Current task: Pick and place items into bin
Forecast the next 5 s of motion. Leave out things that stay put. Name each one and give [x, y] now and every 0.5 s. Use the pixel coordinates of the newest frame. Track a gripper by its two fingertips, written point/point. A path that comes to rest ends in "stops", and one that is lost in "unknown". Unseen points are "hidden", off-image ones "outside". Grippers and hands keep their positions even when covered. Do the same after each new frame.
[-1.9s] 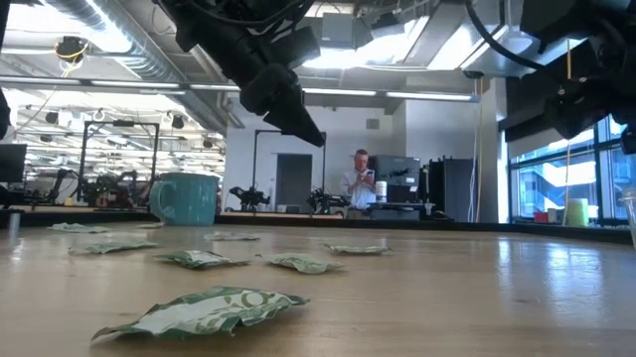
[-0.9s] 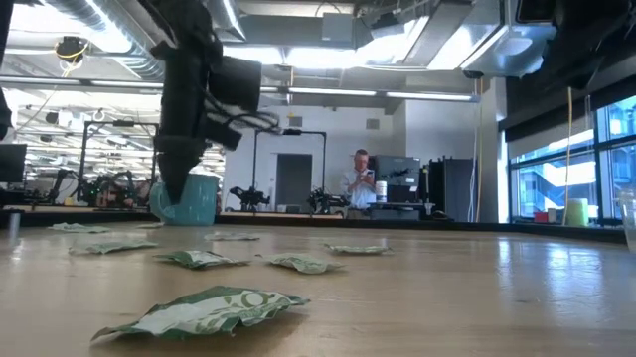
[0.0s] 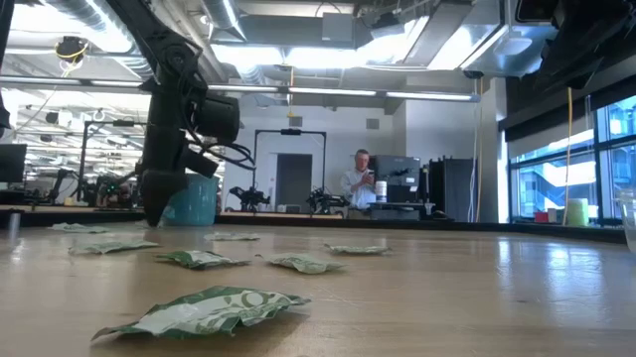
green and white tea packet: [151, 226] [151, 225] [193, 206] [277, 132] [320, 32] [317, 14] [318, 12] [320, 10] [333, 15] [506, 62] hidden
robot's left gripper: [152, 220]/[153, 224] [149, 229]/[150, 230] [175, 218]/[175, 218] [311, 103]/[311, 103] [323, 26]/[323, 26] outside outside outside [323, 7]/[317, 0] [327, 108]/[321, 99] [326, 115]/[320, 109]
robot's right gripper: [544, 74]/[539, 88] [544, 74]/[539, 88] [544, 74]/[539, 88] [482, 15]/[467, 25] outside [363, 6]/[353, 3] [347, 8]/[339, 5] [343, 11]/[339, 11] [341, 11]/[341, 11] [506, 42]/[505, 42] outside

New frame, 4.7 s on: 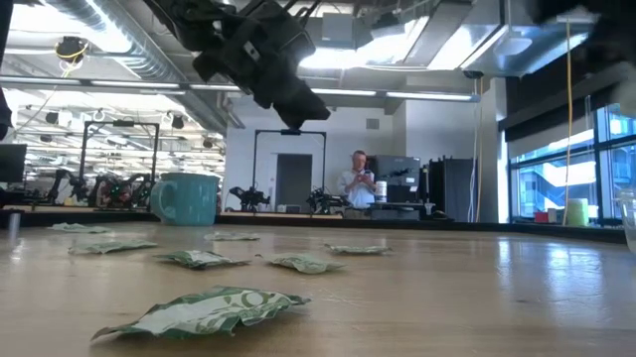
green and white tea packet: [79, 228] [79, 228] [79, 228] [79, 228] [79, 228] [79, 228] [79, 228] [74, 227] [67, 226] [189, 182] [263, 130]
robot's left gripper: [327, 115]/[322, 108] [325, 116]/[319, 109] [324, 124]/[319, 119] [263, 182]/[257, 180] [150, 189]/[149, 189] [97, 199]/[98, 201] [55, 216]/[57, 220] [50, 228]/[51, 232] [48, 230]/[48, 230] [168, 199]/[168, 199] [293, 66]/[293, 66]
robot's right gripper: outside outside outside [622, 126]/[612, 139] [522, 106]/[515, 115] [477, 93]/[468, 102] [471, 99]/[464, 107] [471, 99]/[464, 107] [471, 99]/[464, 107] [465, 95]/[457, 102] [408, 65]/[398, 67]

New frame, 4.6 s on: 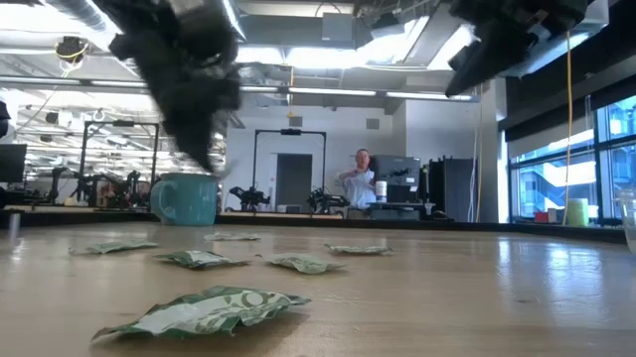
green and white tea packet: [220, 172] [274, 120] [329, 68] [353, 59] [358, 58] [373, 54] [441, 65] hidden hidden hidden hidden
robot's left gripper: [218, 179]/[218, 179] [294, 66]/[294, 65] [327, 69]/[327, 69] [350, 69]/[350, 68] [351, 67]/[351, 67] [358, 80]/[353, 70] [369, 131]/[366, 125] [371, 138]/[368, 133] [369, 141]/[366, 136] [361, 151]/[356, 146] [256, 204]/[250, 203]
robot's right gripper: [456, 88]/[447, 94] [397, 58]/[387, 60] [373, 44]/[360, 45] [373, 41]/[357, 41] [369, 44]/[360, 45] [369, 39]/[369, 40] [529, 69]/[529, 69] outside outside outside [526, 103]/[516, 117]

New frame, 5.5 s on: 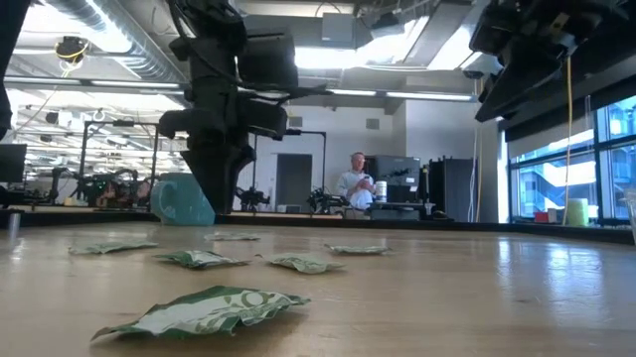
green and white tea packet: [233, 237] [230, 237] [230, 236] [296, 173] [356, 111] [358, 87] [360, 85] [431, 84] [598, 112] hidden hidden
robot's left gripper: [226, 212]/[221, 212] [215, 236]/[211, 237] [210, 243]/[210, 243] [289, 188]/[289, 188] [346, 110]/[346, 110] [348, 95]/[348, 95] [349, 95]/[348, 95] [344, 124]/[339, 114] [345, 144]/[342, 140] stops
robot's right gripper: [485, 107]/[478, 118] [487, 106]/[479, 118] [486, 106]/[478, 117] [453, 86]/[443, 94] [422, 70]/[410, 70] [377, 84]/[367, 81] [367, 84]/[366, 83] [415, 71]/[415, 72] outside outside outside

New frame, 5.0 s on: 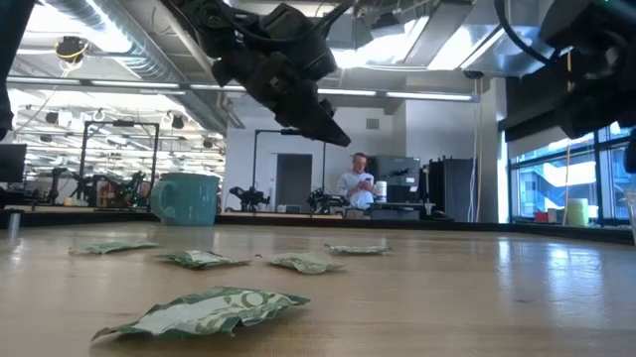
green and white tea packet: [358, 249] [358, 249] [358, 249] [359, 249] [369, 225] [389, 166] [406, 126] [417, 105] [420, 98] hidden hidden
robot's left gripper: [347, 142]/[343, 138] [343, 144]/[335, 142] [343, 200]/[337, 202] [349, 250]/[345, 253] [343, 257]/[343, 257] [374, 169]/[374, 169] [399, 124]/[399, 125] [406, 112]/[406, 112] [409, 98]/[410, 98] [398, 110]/[401, 115] [368, 150]/[368, 151]
robot's right gripper: outside [535, 120]/[530, 130] [505, 98]/[499, 109] [506, 99]/[500, 110] [507, 100]/[501, 110] [482, 77]/[477, 90] [446, 78]/[445, 101] [422, 90]/[426, 114] [423, 91]/[425, 105] [430, 97]/[430, 98] outside

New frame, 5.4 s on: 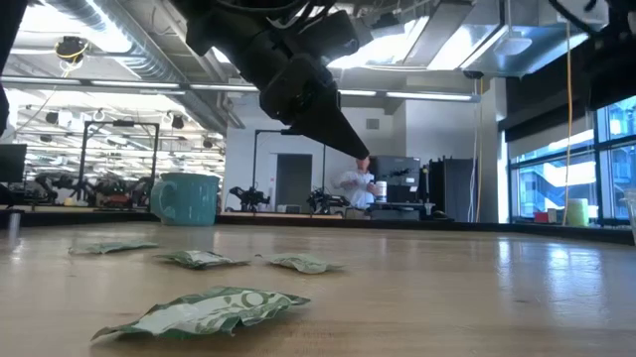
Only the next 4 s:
green and white tea packet: [113, 247] [113, 247] [113, 247] [113, 247] [119, 247] [129, 247] [167, 230] [317, 148] [414, 80]
robot's left gripper: [364, 155]/[364, 156] [363, 157]/[363, 158] [295, 161]/[292, 160] [158, 196]/[147, 194] [149, 242]/[140, 244] [137, 258]/[135, 258] [186, 228]/[186, 228] [334, 146]/[334, 146] [410, 67]/[410, 67]
robot's right gripper: outside outside [590, 122]/[584, 134] [518, 103]/[515, 114] [509, 111]/[508, 120] [509, 111]/[507, 120] [510, 111]/[507, 120] [501, 100]/[494, 108] [481, 72]/[473, 83]

